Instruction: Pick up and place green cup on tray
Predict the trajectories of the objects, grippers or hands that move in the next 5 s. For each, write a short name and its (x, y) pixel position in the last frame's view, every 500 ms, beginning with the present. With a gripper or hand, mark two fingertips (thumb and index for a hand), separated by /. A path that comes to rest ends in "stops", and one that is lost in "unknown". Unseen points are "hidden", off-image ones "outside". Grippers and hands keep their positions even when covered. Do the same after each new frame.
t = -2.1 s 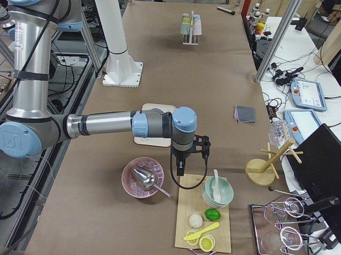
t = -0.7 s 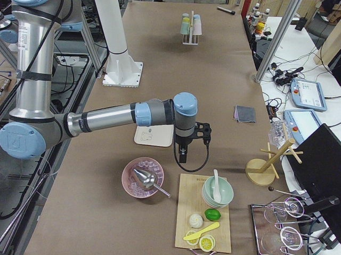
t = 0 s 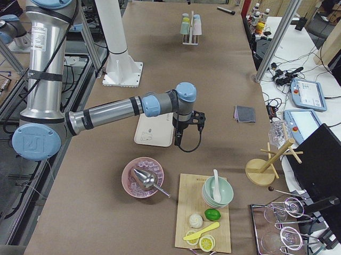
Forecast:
human hand: outside outside outside outside outside outside outside (13, 203)/(21, 202) (15, 201)/(23, 200) (17, 196)/(26, 197) (20, 192)/(29, 193)
robot's left gripper: outside/(188, 5) (187, 8)/(186, 14) (186, 11)/(184, 17) (181, 14)/(178, 21) (176, 20)/(172, 27) (172, 25)/(168, 31) (169, 29)/(163, 36) (167, 28)/(161, 36) (171, 26)/(164, 34) (175, 22)/(168, 29) (176, 22)/(171, 26)
robot's right gripper: (179, 131)/(177, 145) (176, 131)/(175, 144) (177, 138)/(176, 152) (173, 137)/(171, 151) (164, 136)/(161, 149) (160, 136)/(157, 149) (158, 136)/(156, 147) (158, 138)/(156, 147) (156, 142)/(155, 148) stops

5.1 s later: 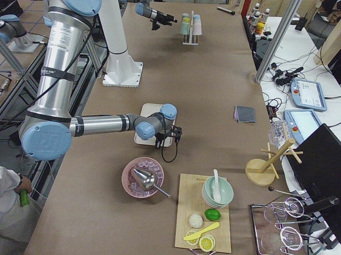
cream rectangular tray: (156, 125) (156, 125) (156, 125) (157, 124) (157, 123) (158, 123) (163, 116) (172, 105) (179, 93) (183, 82) (186, 72)
human hand: (20, 192)/(29, 193) (20, 193)/(30, 194) (21, 194)/(30, 195) (21, 195)/(31, 196) (24, 187)/(33, 188) (27, 177)/(36, 178) outside outside outside outside (35, 124)/(44, 129)
robot's left gripper: (176, 23)/(171, 26) (176, 26)/(172, 26) (176, 28)/(173, 27) (177, 30)/(173, 29) (177, 31)/(174, 29) (179, 31)/(175, 30) (181, 31)/(177, 30) (183, 33)/(179, 31) stops
robot's right gripper: (158, 144)/(157, 149) (158, 145)/(157, 148) (158, 145)/(157, 148) (157, 146)/(157, 147) (157, 146)/(157, 147) (158, 143)/(158, 144) (161, 135)/(161, 136) (170, 121)/(170, 122) (178, 110)/(178, 111) (186, 96)/(186, 97) (190, 87)/(190, 87)

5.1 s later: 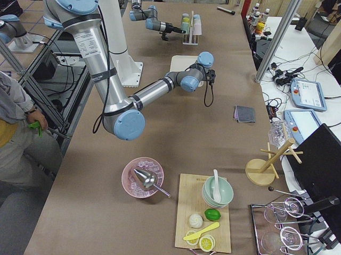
green cup: (185, 28) (185, 28) (185, 28) (185, 28) (185, 27) (185, 24) (185, 22) (185, 20) (185, 20) (185, 19) (183, 27)
human hand: (35, 124)/(44, 129) (34, 124)/(44, 129) (34, 125)/(44, 130) (36, 126)/(45, 131) (39, 127)/(47, 133) (42, 122)/(50, 128) (45, 118)/(53, 124) outside outside outside outside
robot's left gripper: (185, 33)/(181, 31) (186, 33)/(182, 31) (186, 33)/(183, 31) (186, 33)/(183, 32) (186, 32)/(184, 31) (186, 30)/(184, 29) (186, 26)/(184, 25) (186, 22)/(183, 21) (186, 18)/(183, 19) (186, 21)/(183, 25) (185, 25)/(182, 32)
robot's right gripper: (190, 86)/(190, 87) (193, 80)/(193, 81) (192, 78)/(192, 79) (190, 79)/(190, 80) (190, 79)/(190, 81) (198, 77)/(197, 87) (200, 85)/(200, 97) (201, 92)/(201, 106) (205, 106)/(206, 121) (204, 121)/(206, 138) (203, 131)/(204, 148)

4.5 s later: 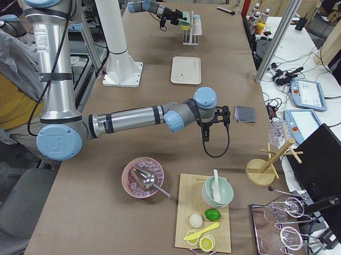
green cup: (185, 19) (183, 28) (183, 41) (184, 53) (186, 55) (188, 58) (190, 61) stops
robot's left gripper: (186, 21)/(183, 25) (185, 25)/(182, 32) (184, 35)/(181, 42) (186, 52)/(184, 57) (189, 56)/(188, 60) (191, 57)/(189, 62) stops
robot's right gripper: (204, 122)/(206, 138) (203, 131)/(204, 148) (196, 145)/(195, 162) (187, 156)/(185, 174) (183, 161)/(183, 179) stops

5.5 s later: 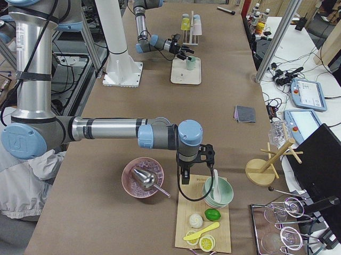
robot's left gripper: (193, 54)/(190, 60) (195, 41)/(192, 47) (201, 21)/(197, 27) outside/(212, 4) outside outside outside/(206, 2) outside/(207, 3) outside outside outside

